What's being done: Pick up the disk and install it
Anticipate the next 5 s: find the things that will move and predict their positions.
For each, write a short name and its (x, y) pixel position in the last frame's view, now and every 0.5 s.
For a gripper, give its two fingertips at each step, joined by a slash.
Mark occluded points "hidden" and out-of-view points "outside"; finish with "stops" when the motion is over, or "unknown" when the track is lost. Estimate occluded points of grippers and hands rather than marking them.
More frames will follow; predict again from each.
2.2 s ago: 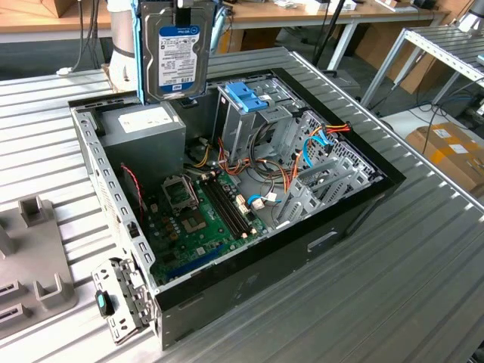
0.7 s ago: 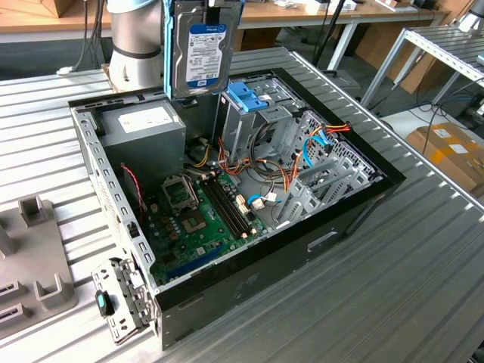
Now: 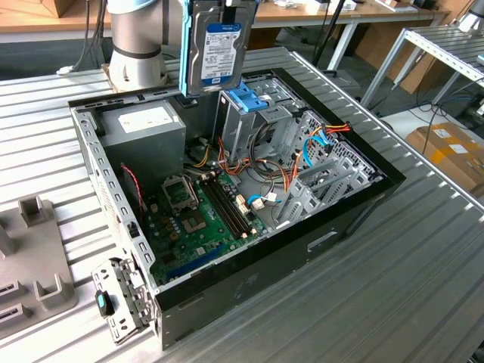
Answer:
hard disk in blue caddy: (218, 46) (227, 45) (234, 44) (239, 44) (244, 43) (247, 43) (249, 43) (253, 42) (257, 42) stops
gripper: (220, 15)/(229, 22) (230, 14)/(238, 22) (237, 14)/(246, 21) (245, 13)/(254, 20) (249, 13)/(258, 20) (249, 13)/(258, 20) (251, 13)/(259, 20) (256, 12)/(265, 19) (260, 12)/(269, 19) stops

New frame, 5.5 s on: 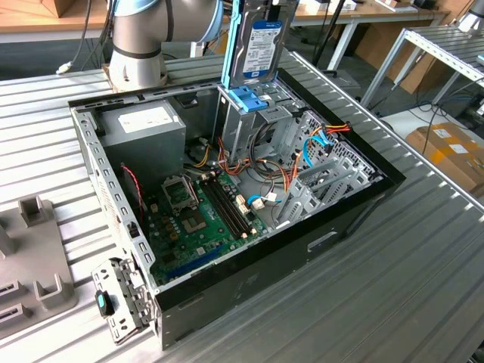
hard disk in blue caddy: (259, 42) (262, 41) (264, 41) (266, 41) (269, 40) (270, 40) (272, 39) (273, 40) (275, 42) (277, 44) (280, 46)
gripper: (263, 12)/(272, 19) (265, 12)/(274, 19) (268, 12)/(277, 19) (270, 11)/(279, 18) (272, 11)/(281, 18) (274, 11)/(283, 18) (276, 11)/(285, 18) (276, 11)/(285, 18) (277, 11)/(286, 18) (279, 13)/(288, 20) (284, 17)/(293, 24)

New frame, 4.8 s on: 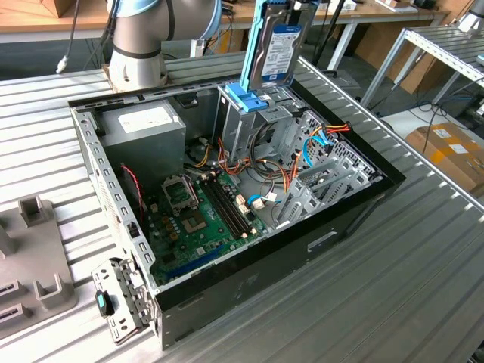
hard disk in blue caddy: (278, 45) (283, 49) (288, 53) (293, 57) (297, 61) (301, 64) (305, 68) (307, 69) stops
gripper: (282, 16)/(291, 23) (287, 19)/(297, 27) (293, 24)/(303, 32) (298, 28)/(308, 35) (303, 32)/(313, 39) (308, 35)/(318, 43) (312, 39)/(323, 47) (314, 40)/(325, 48) stops

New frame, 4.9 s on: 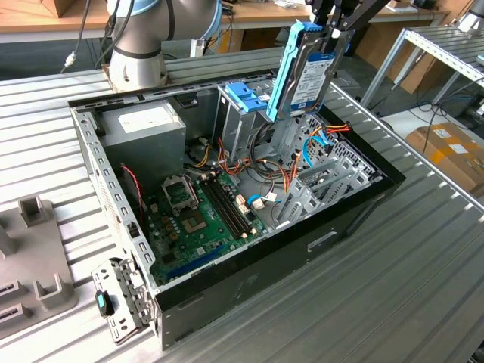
hard disk in blue caddy: (309, 71) (310, 71) (310, 72) (313, 74) (315, 74) (316, 71) (317, 69) (318, 67) stops
gripper: (316, 42)/(327, 50) (316, 42)/(327, 50) (317, 43)/(329, 51) (320, 45)/(332, 54) (321, 46)/(333, 54) (323, 43)/(334, 51) (324, 39)/(336, 47) (326, 35)/(337, 44) stops

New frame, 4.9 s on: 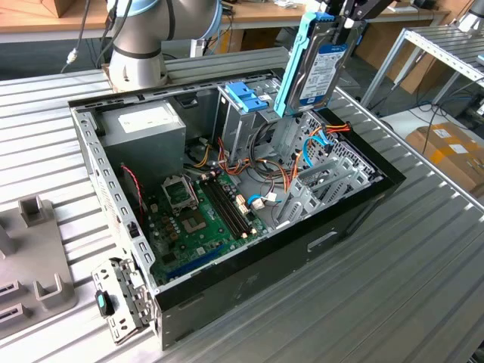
hard disk in blue caddy: (319, 64) (321, 66) (323, 68) (326, 70) (328, 72) (330, 73) (332, 74) (334, 76) (337, 78) (339, 80) (341, 82)
gripper: (327, 33)/(339, 41) (328, 34)/(340, 43) (332, 37)/(344, 45) (334, 38)/(347, 47) (337, 40)/(349, 49) (339, 41)/(351, 50) (341, 43)/(354, 52) (343, 44)/(355, 54) (345, 46)/(358, 56) (348, 48)/(361, 58) (350, 50)/(364, 60)

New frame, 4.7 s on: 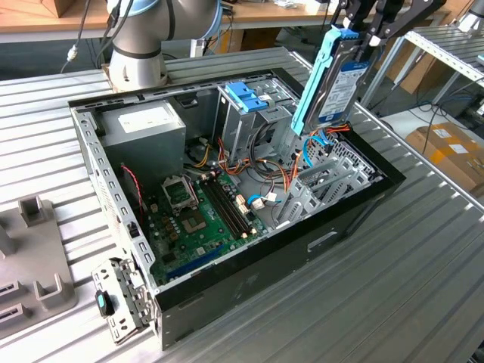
hard disk in blue caddy: (340, 81) (342, 83) (345, 86) (349, 89) (350, 90) stops
gripper: (349, 49)/(362, 58) (353, 52)/(366, 61) (356, 54)/(370, 64) (360, 57)/(374, 67) (361, 58)/(375, 68) stops

